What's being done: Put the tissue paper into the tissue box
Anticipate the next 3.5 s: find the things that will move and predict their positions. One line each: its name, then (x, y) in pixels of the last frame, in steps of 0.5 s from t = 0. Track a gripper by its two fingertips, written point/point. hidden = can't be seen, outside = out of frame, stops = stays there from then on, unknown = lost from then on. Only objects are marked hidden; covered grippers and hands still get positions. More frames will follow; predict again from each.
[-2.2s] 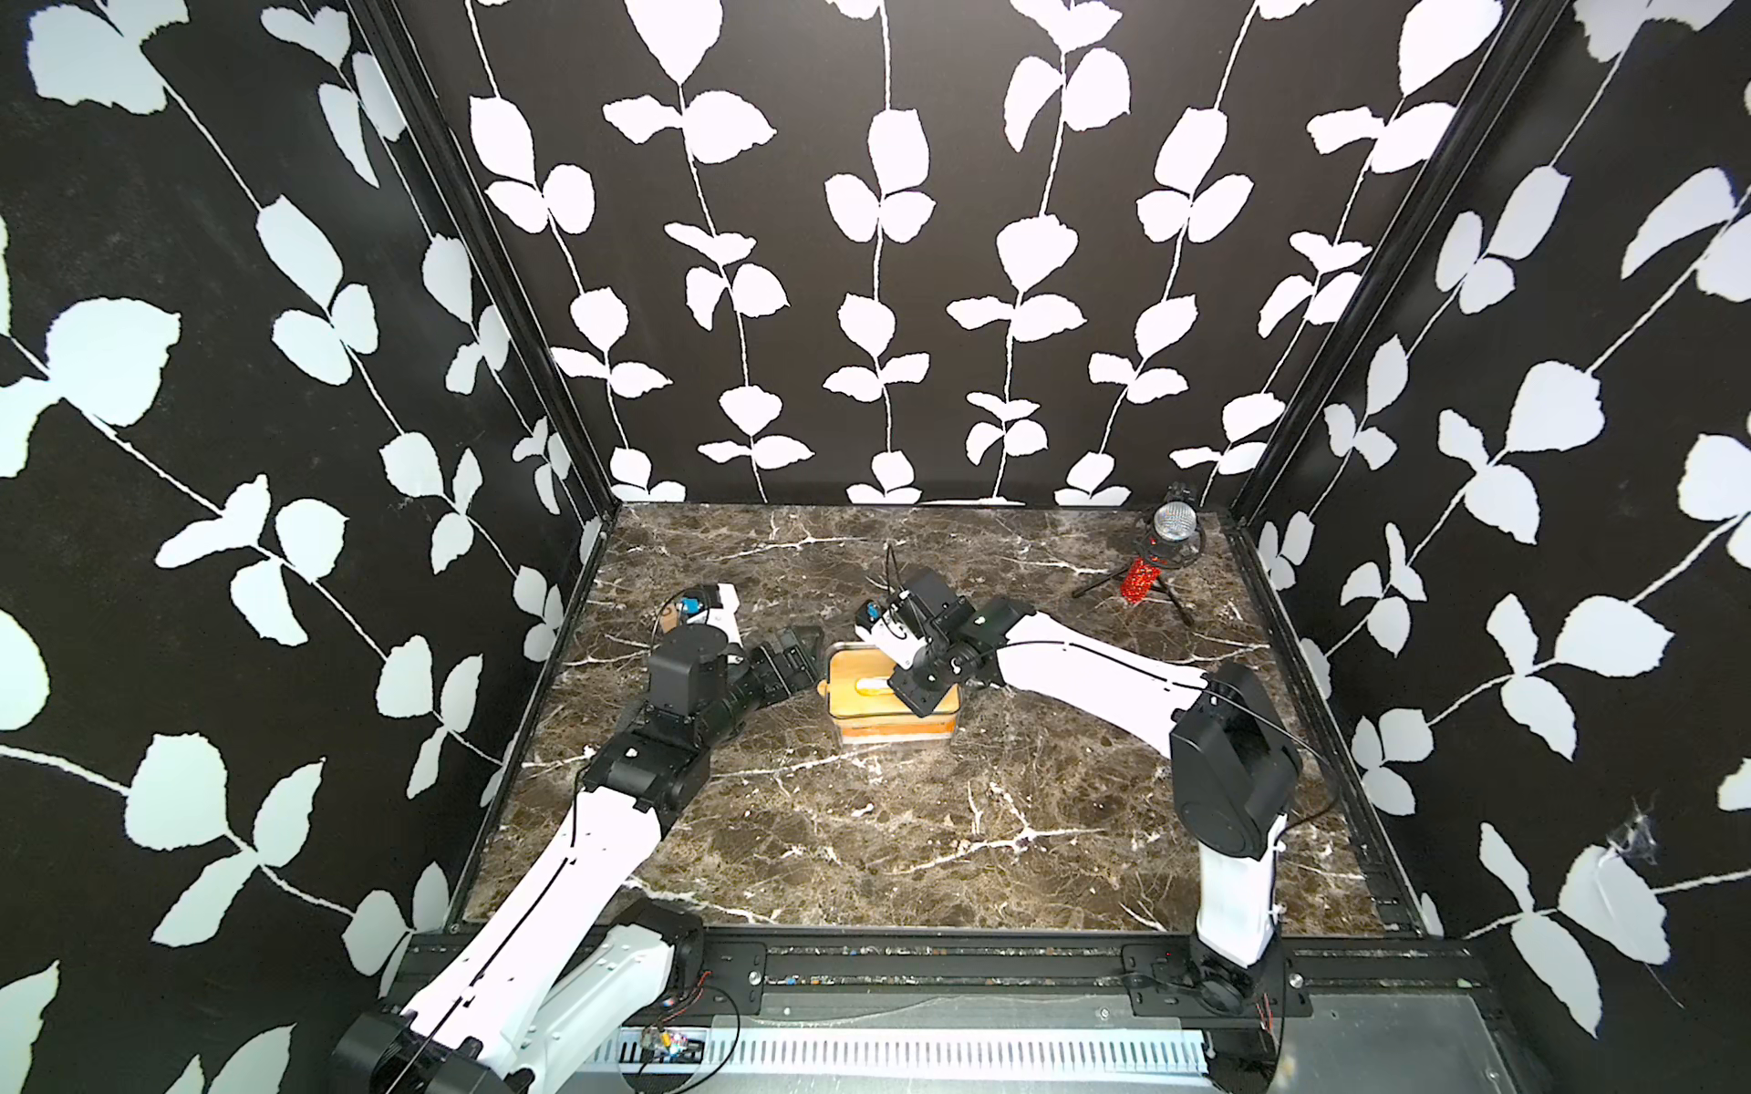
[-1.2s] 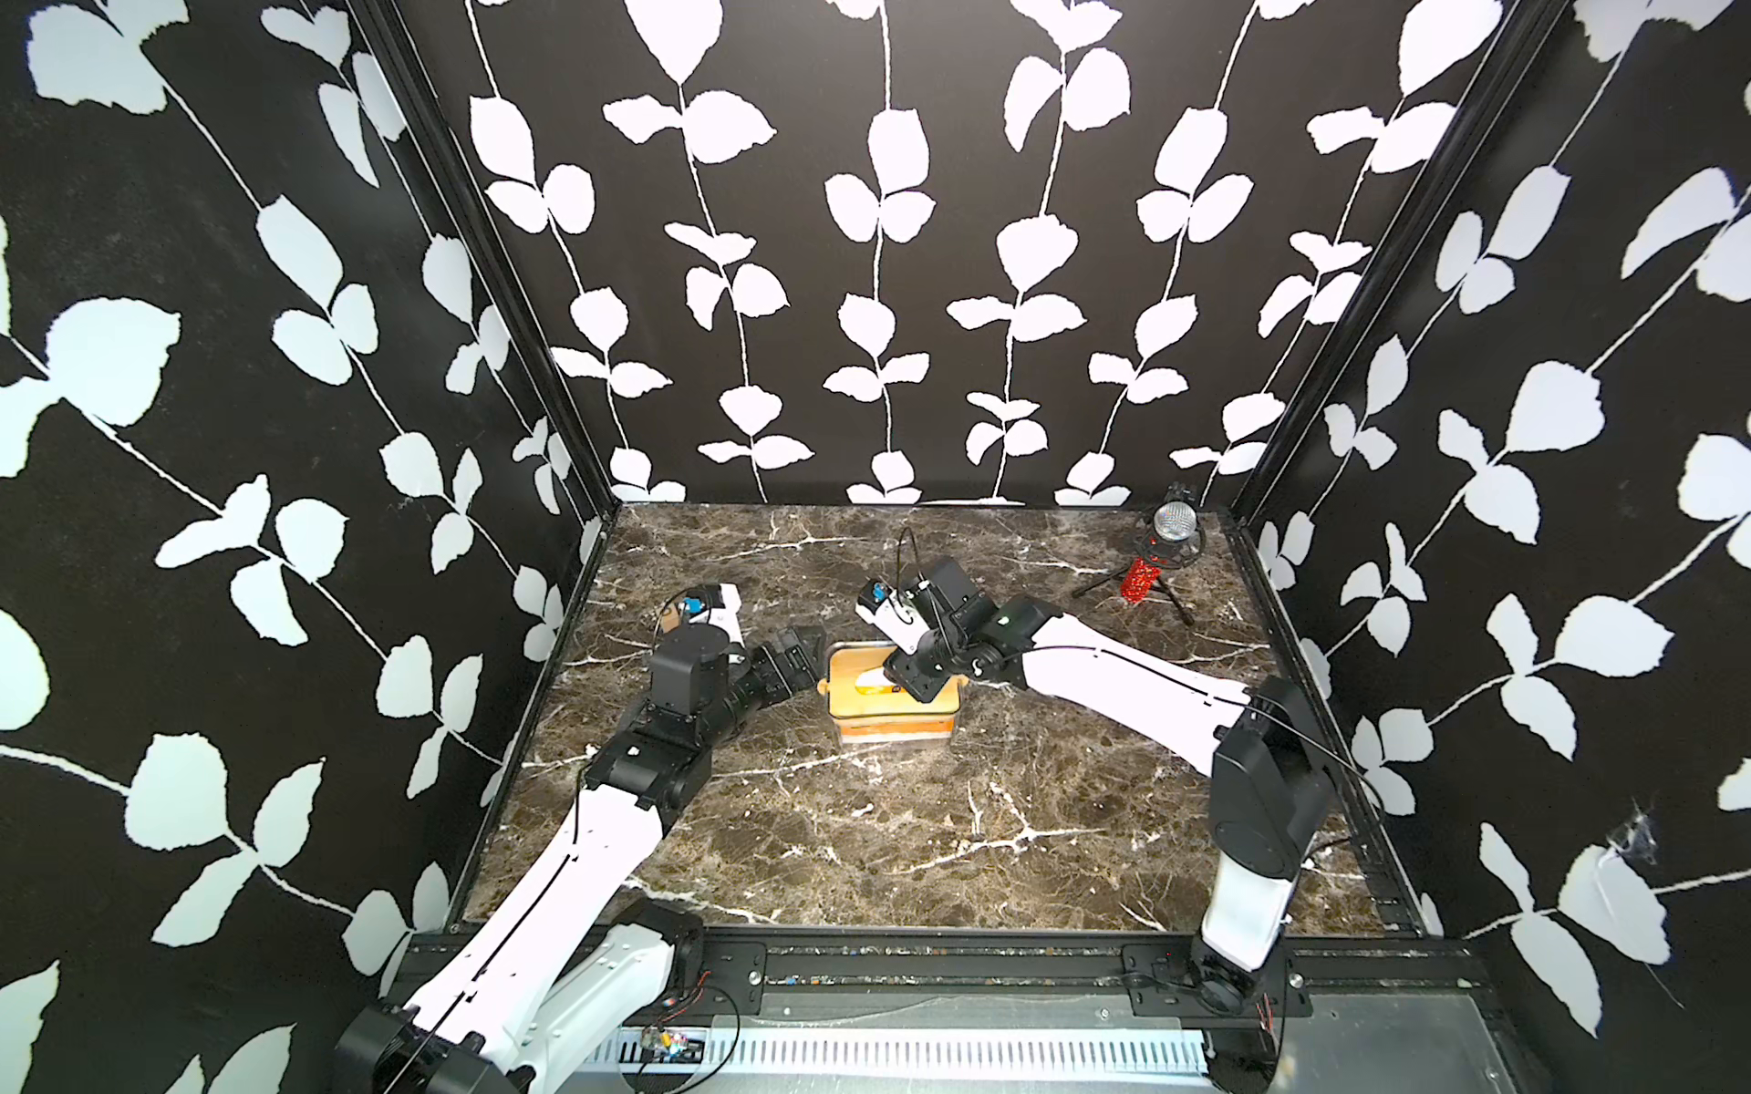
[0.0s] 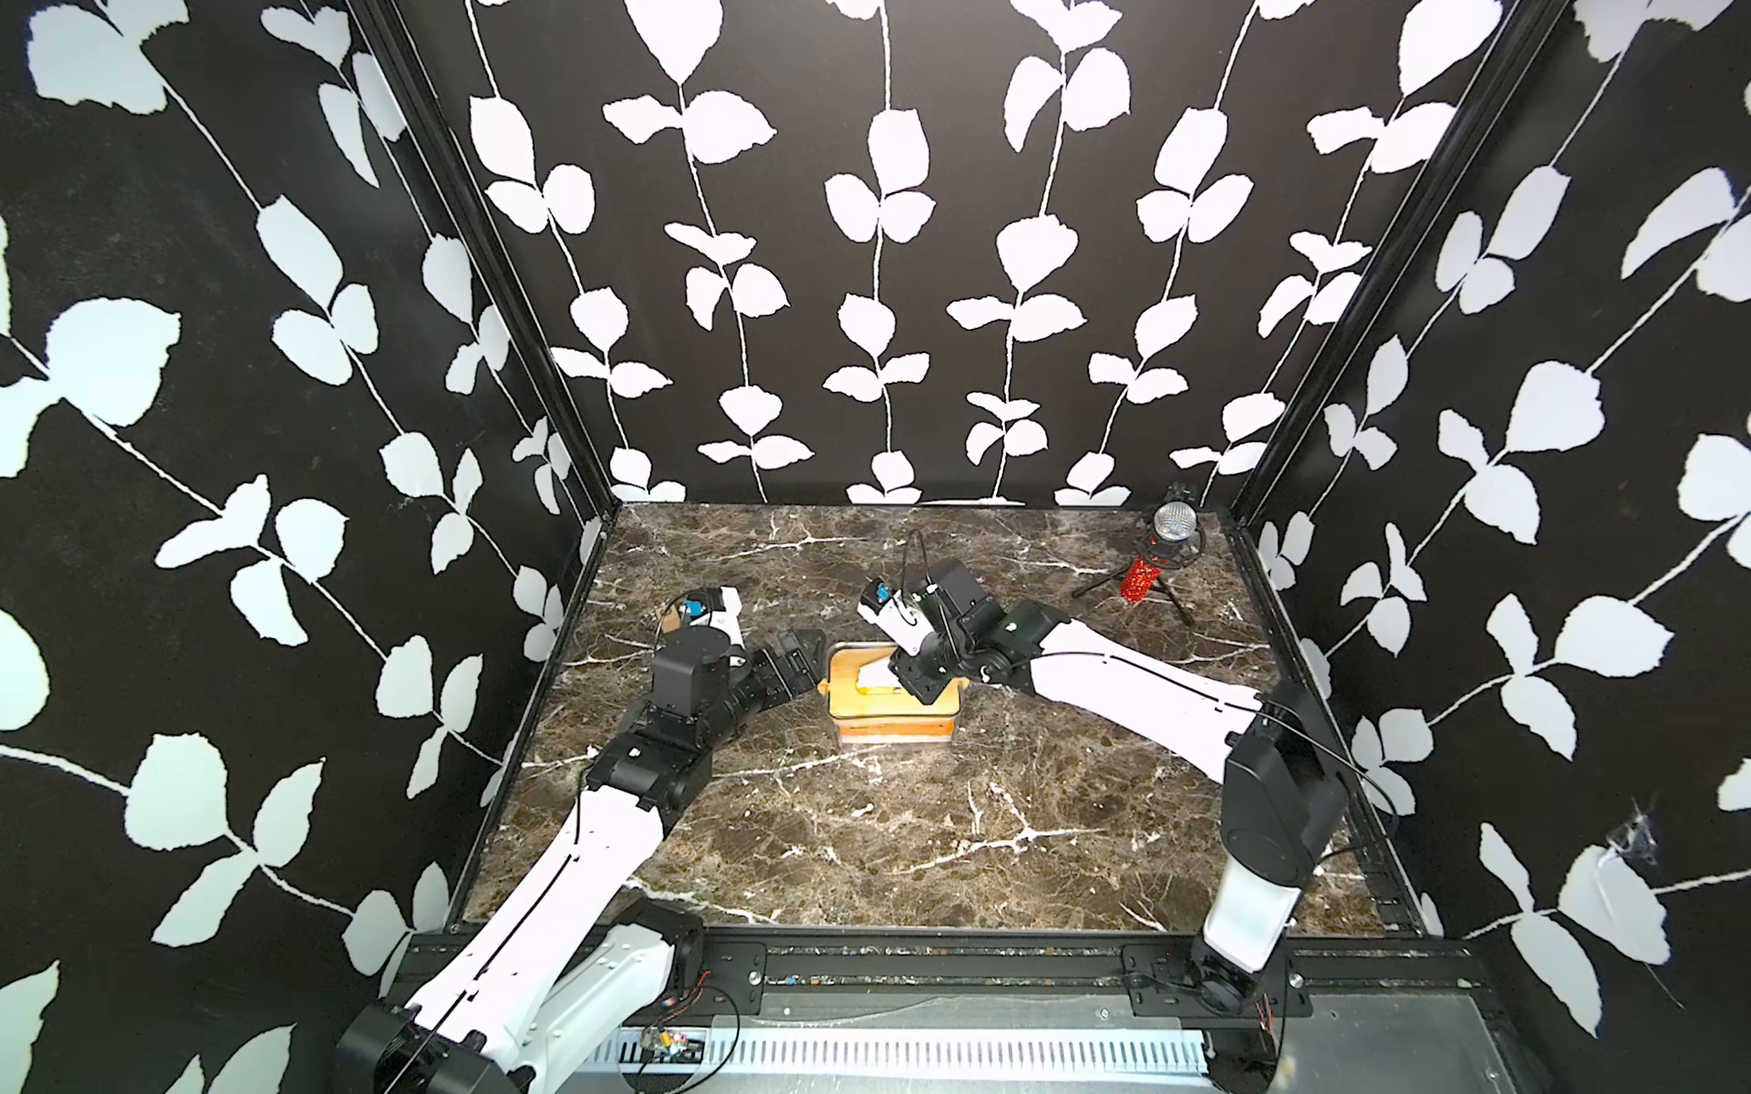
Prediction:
robot's left gripper: (768, 657)/(820, 635) (768, 657)/(820, 635) (767, 657)/(820, 635) (754, 652)/(811, 634) (674, 648)/(750, 641) (651, 656)/(723, 649) (647, 661)/(714, 653) (668, 651)/(733, 650)
robot's right gripper: (890, 669)/(898, 660) (877, 676)/(902, 650) (860, 678)/(885, 651) (922, 654)/(960, 630) (1033, 669)/(1085, 664) (1142, 670)/(1216, 679) (1140, 670)/(1209, 674) (1136, 654)/(1202, 658)

